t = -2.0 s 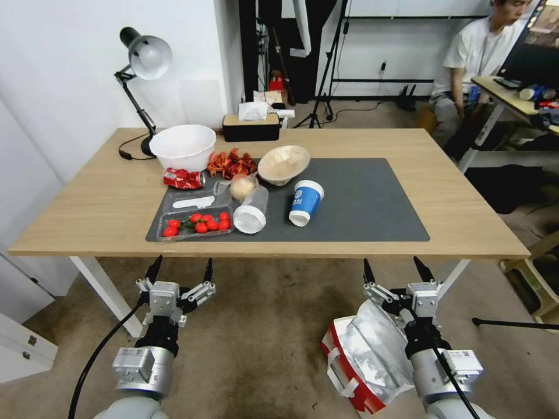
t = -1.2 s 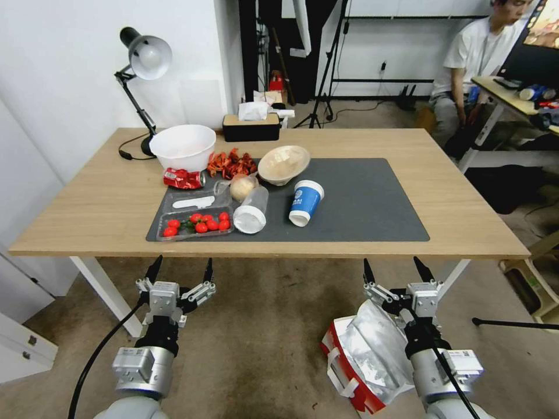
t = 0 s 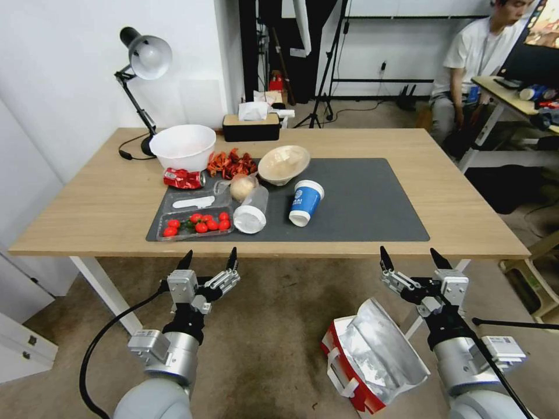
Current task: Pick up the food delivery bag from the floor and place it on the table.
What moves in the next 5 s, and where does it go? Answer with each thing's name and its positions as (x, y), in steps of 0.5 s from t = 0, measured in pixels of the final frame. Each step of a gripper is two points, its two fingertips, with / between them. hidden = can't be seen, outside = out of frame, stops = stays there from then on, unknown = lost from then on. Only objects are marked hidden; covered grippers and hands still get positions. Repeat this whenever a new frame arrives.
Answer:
red and white delivery bag: (371, 357) (372, 357) (374, 356) (375, 354) (376, 353) (376, 350) (377, 349) (378, 348) (378, 347) (380, 345) (382, 343)
robot's left gripper: (194, 250)/(236, 247) (192, 253)/(234, 249) (193, 255)/(235, 251) (190, 255)/(232, 253) (188, 256)/(230, 255) stops
robot's right gripper: (431, 249)/(383, 248) (430, 251)/(382, 249) (429, 253)/(381, 251) (422, 256)/(376, 255) (416, 260)/(371, 259) (412, 262)/(368, 261) (411, 262)/(367, 262) (411, 264)/(367, 264) (411, 265)/(367, 265) stops

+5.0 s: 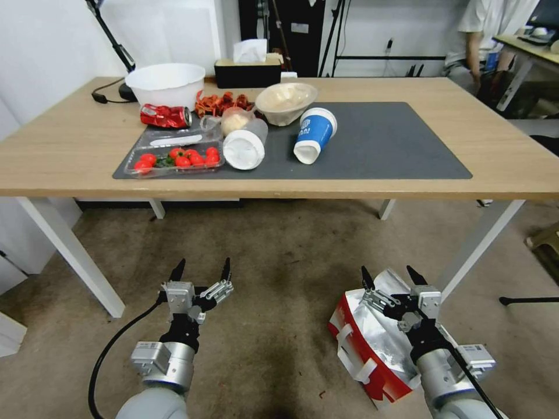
red and white delivery bag: (382, 343) (384, 342) (387, 340) (390, 337) (393, 335) (397, 331) (401, 327) (404, 324) stops
robot's right gripper: (408, 267)/(364, 268) (407, 267)/(363, 268) (408, 265)/(364, 266) (413, 264)/(368, 265) (413, 266)/(368, 267) (413, 268)/(368, 269) (413, 268)/(368, 270) (413, 270)/(368, 271) (414, 271)/(369, 273) (422, 264)/(383, 278) (462, 263)/(428, 279)

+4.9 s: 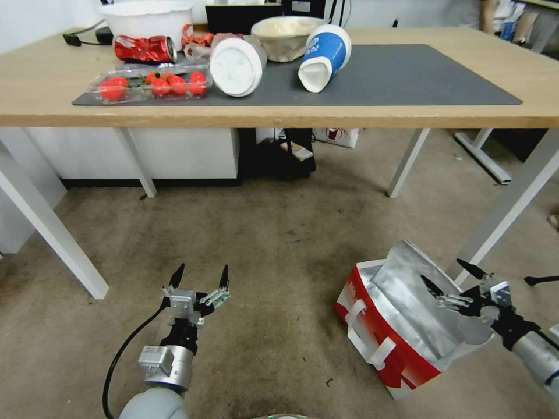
red and white delivery bag: (405, 322) (405, 322) (404, 321) (405, 321) (405, 322) (402, 328) (402, 352) (407, 356) (422, 354) stops
robot's left gripper: (186, 264)/(227, 265) (188, 264)/(231, 267) (187, 264)/(229, 267) (185, 263)/(228, 265) (184, 261)/(226, 263) (182, 261)/(225, 263) (181, 259)/(224, 260) (178, 257)/(221, 258) (179, 256)/(222, 257) (179, 254)/(222, 255) (176, 251)/(220, 251)
robot's right gripper: (455, 260)/(420, 276) (478, 282)/(445, 300) (472, 295)/(443, 313) (458, 298)/(438, 311) (445, 307)/(441, 310) (434, 298)/(434, 298) (421, 285)/(421, 285) (417, 276)/(417, 276) (425, 271)/(425, 271) stops

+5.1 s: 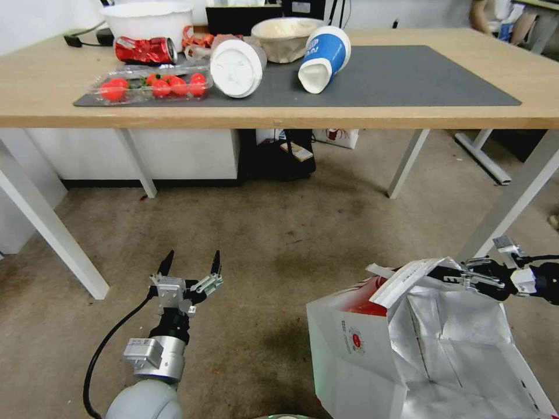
robot's right gripper: (426, 273)/(426, 273) (424, 275)/(424, 275) (423, 276)/(423, 276) (422, 278)/(422, 278) (422, 278)/(422, 278) (422, 278)/(422, 278) (422, 279)/(422, 280) stops

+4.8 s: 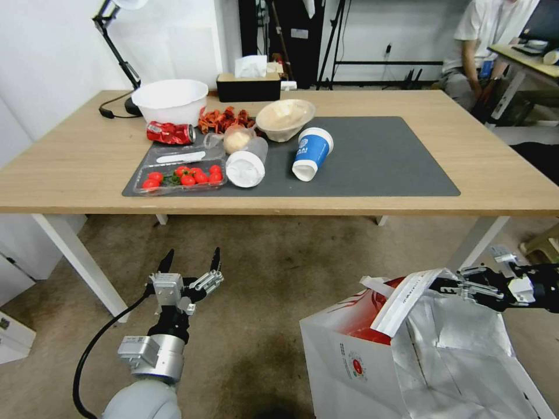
red and white delivery bag: (421, 365) (422, 366) (422, 366) (423, 367) (422, 367) (422, 368) (423, 368) (422, 367) (423, 347) (423, 327) (426, 256)
robot's right gripper: (422, 284)/(422, 284) (423, 284)/(423, 284) (423, 285)/(423, 285) (423, 285)/(423, 285) (424, 286)/(424, 286) (423, 286)/(423, 286) (424, 286)/(424, 286) (423, 285)/(423, 285) (431, 268)/(431, 268) (449, 234)/(449, 234) (475, 158)/(476, 158)

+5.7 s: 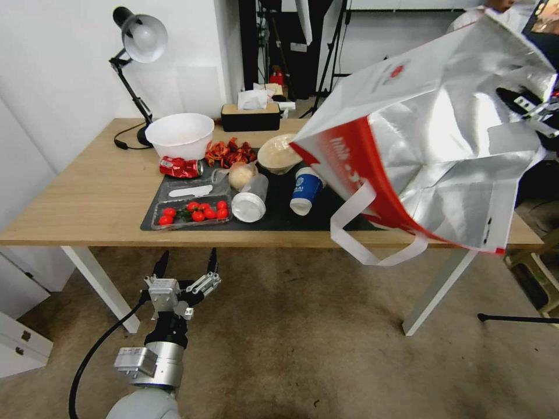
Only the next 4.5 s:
red and white delivery bag: (431, 140) (448, 137) (457, 137) (453, 141) (447, 145) (439, 148) stops
robot's left gripper: (170, 251)/(215, 248) (172, 252)/(217, 250) (171, 253)/(217, 252) (171, 253)/(217, 252) (171, 253)/(217, 252) (172, 253)/(218, 252) (172, 253)/(218, 252) (169, 251)/(216, 250) (165, 248)/(213, 246) (159, 235)/(211, 235)
robot's right gripper: (504, 91)/(504, 91) (532, 119)/(532, 119) (537, 140)/(537, 140) (524, 140)/(524, 140) (513, 137)/(513, 136) (513, 132)/(501, 116) (538, 126)/(499, 110) (543, 111)/(498, 99) (556, 92)/(504, 87) (526, 101)/(475, 95)

